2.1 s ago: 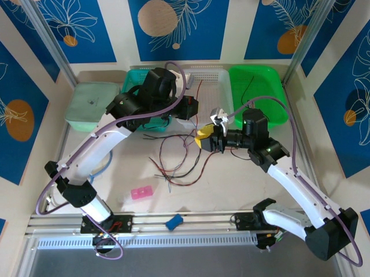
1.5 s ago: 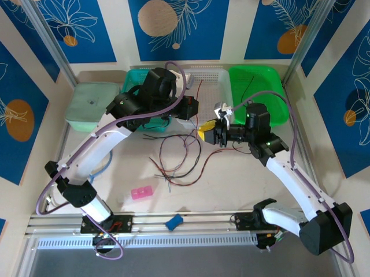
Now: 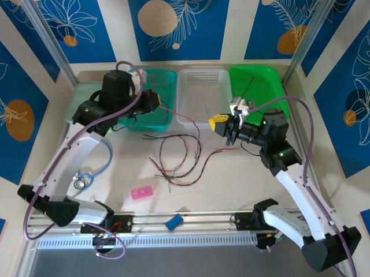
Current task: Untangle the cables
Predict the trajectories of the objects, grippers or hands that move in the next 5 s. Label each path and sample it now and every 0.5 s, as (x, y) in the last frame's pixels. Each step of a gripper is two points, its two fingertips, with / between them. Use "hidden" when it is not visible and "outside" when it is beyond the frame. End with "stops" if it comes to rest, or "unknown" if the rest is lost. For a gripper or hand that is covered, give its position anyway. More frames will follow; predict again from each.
red cable: (186, 118) (184, 110) (185, 111) (174, 115) (169, 117) (164, 119) (154, 120) (125, 154) (121, 115) (120, 63) (124, 44)
thin blue cable: (201, 130) (217, 106) (227, 98) (244, 90) (255, 84) (264, 80) (274, 75) (317, 72) (288, 77) (288, 78) (284, 81)
robot's left gripper: (158, 99)/(158, 99) (149, 108)/(149, 108) (144, 118)/(144, 117) (127, 124)/(127, 124) (114, 127)/(114, 127) (105, 129)/(105, 129) (97, 130)/(97, 130) (87, 129)/(87, 128) (91, 100)/(91, 99) (91, 36)/(91, 36) (91, 4)/(91, 4)
robot's right gripper: (210, 119)/(211, 119) (234, 97)/(234, 97) (260, 82)/(260, 82) (285, 72)/(285, 72) (305, 63)/(305, 63) (319, 57)/(319, 57) (336, 51)/(336, 51) (346, 48)/(346, 48) (340, 47)/(340, 47) (327, 48)/(327, 48) (323, 48)/(323, 48)

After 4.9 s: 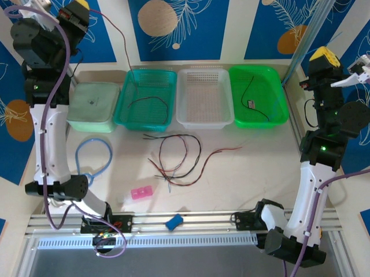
red cable: (120, 36) (138, 77) (147, 100) (148, 102) stops
thin blue cable: (285, 81) (282, 83) (273, 86) (262, 83) (249, 72) (228, 64) (210, 62) (204, 92) (210, 106) (213, 108) (213, 109)
robot's left gripper: (85, 3)/(85, 3) (124, 57)/(124, 57) (142, 94)/(142, 94) (139, 102)/(150, 98) (133, 97)/(146, 92) (124, 109)/(139, 103) (127, 120)/(141, 115) (126, 123)/(140, 118) (124, 129)/(139, 124) (122, 135)/(136, 130) (120, 142)/(134, 137)
robot's right gripper: (324, 48)/(324, 48) (310, 53)/(311, 53) (305, 60)/(306, 60) (286, 60)/(286, 60) (273, 49)/(274, 49) (247, 32)/(247, 32) (224, 27)/(224, 27) (212, 63)/(213, 63) (212, 92)/(212, 92) (202, 89)/(217, 94) (203, 69)/(222, 71)

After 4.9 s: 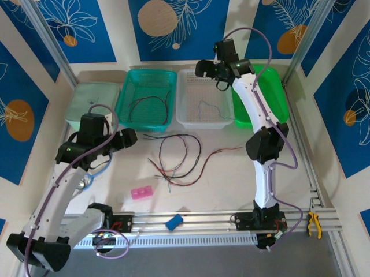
thin blue cable: (213, 109) (213, 109) (213, 109) (213, 109) (212, 108) (210, 106) (205, 103) stops
robot's left gripper: (120, 141)/(134, 136) (121, 144)/(136, 139) (125, 144)/(140, 139) (127, 144)/(141, 139) (129, 144)/(143, 140) (129, 144)/(143, 140) (129, 143)/(143, 139) (128, 143)/(143, 139) (128, 143)/(142, 139) (127, 145)/(142, 141) (132, 147)/(146, 144)
robot's right gripper: (201, 71)/(221, 74) (227, 101)/(242, 104) (242, 115)/(250, 118) (238, 114)/(244, 117) (238, 116)/(241, 118) (227, 118)/(227, 118) (211, 112)/(211, 112) (208, 119)/(208, 119) (205, 109)/(213, 110) (215, 98)/(225, 100) (233, 143)/(241, 145)

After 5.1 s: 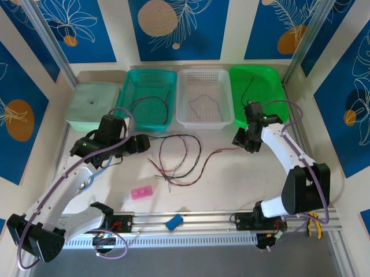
red cable: (195, 173) (195, 173) (195, 173) (195, 174) (196, 172) (202, 163) (205, 152) (201, 145) (197, 143) stops
black cable: (188, 175) (188, 175) (188, 175) (188, 177) (189, 175) (195, 169) (199, 163) (197, 159) (195, 158) stops
robot's left gripper: (133, 147)/(147, 144) (137, 147)/(151, 144) (140, 147)/(155, 144) (142, 146)/(157, 144) (146, 145)/(162, 145) (155, 137)/(172, 138) (164, 127)/(180, 130) (183, 116)/(195, 121) (193, 115)/(200, 118) (197, 115)/(197, 115) (197, 113)/(197, 113)
robot's right gripper: (237, 145)/(245, 148) (240, 143)/(247, 148) (238, 147)/(243, 151) (239, 149)/(242, 151) (242, 141)/(242, 141) (248, 124)/(248, 124) (236, 103)/(236, 103) (216, 97)/(216, 97) (207, 98)/(207, 98) (203, 92)/(210, 97) (221, 106)/(226, 110)

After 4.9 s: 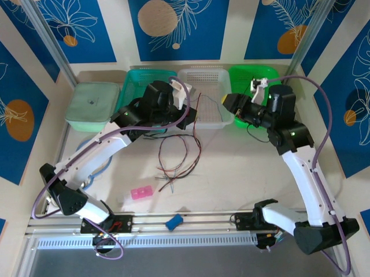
red cable: (197, 143) (197, 143) (197, 143) (198, 142) (199, 142) (208, 134) (205, 120) (185, 108) (158, 108) (132, 112) (78, 137)
black cable: (194, 158) (195, 157) (195, 157) (195, 156) (196, 155) (209, 146) (222, 126) (221, 106) (239, 105) (263, 112) (313, 144)
robot's left gripper: (197, 113)/(197, 114) (197, 113)/(197, 113) (197, 114)/(197, 114) (197, 114)/(198, 114) (198, 113)/(198, 113) (198, 113)/(198, 113) (191, 111)/(191, 111) (150, 103)/(150, 103) (114, 105)/(115, 105) (70, 106)/(71, 106) (49, 111)/(50, 110)
robot's right gripper: (223, 99)/(229, 103) (206, 118)/(211, 120) (194, 120)/(199, 122) (196, 115)/(200, 118) (196, 117)/(198, 119) (211, 110)/(211, 110) (260, 88)/(260, 88) (280, 86)/(280, 86) (309, 91)/(309, 91) (326, 106)/(326, 106) (336, 115)/(336, 115)

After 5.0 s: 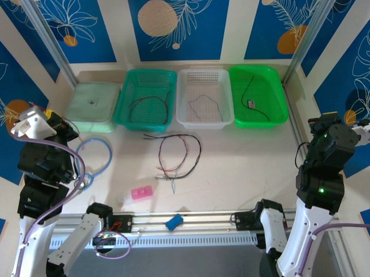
red cable: (78, 137) (99, 107) (119, 67) (140, 57) (158, 85) (157, 97) (152, 101) stops
black cable: (313, 144) (281, 145) (286, 133) (287, 127) (284, 125) (285, 126) (286, 125) (287, 122) (281, 102) (275, 77) (271, 75)
robot's left gripper: (49, 111)/(50, 110) (73, 84)/(73, 84) (83, 23)/(83, 23) (114, 11)/(114, 11) (132, 67)/(132, 67) (145, 95)/(145, 95) (151, 109)/(154, 109) (140, 90)/(156, 90) (133, 80)/(151, 79) (134, 100)/(151, 99) (132, 108)/(149, 107)
robot's right gripper: (336, 115)/(336, 115) (328, 111)/(328, 111) (322, 108)/(322, 109) (319, 106)/(319, 106) (313, 102)/(313, 102) (314, 100)/(314, 100) (317, 98)/(317, 98) (319, 96)/(319, 96) (306, 73)/(306, 73) (307, 17)/(307, 17) (283, 44)/(283, 44)

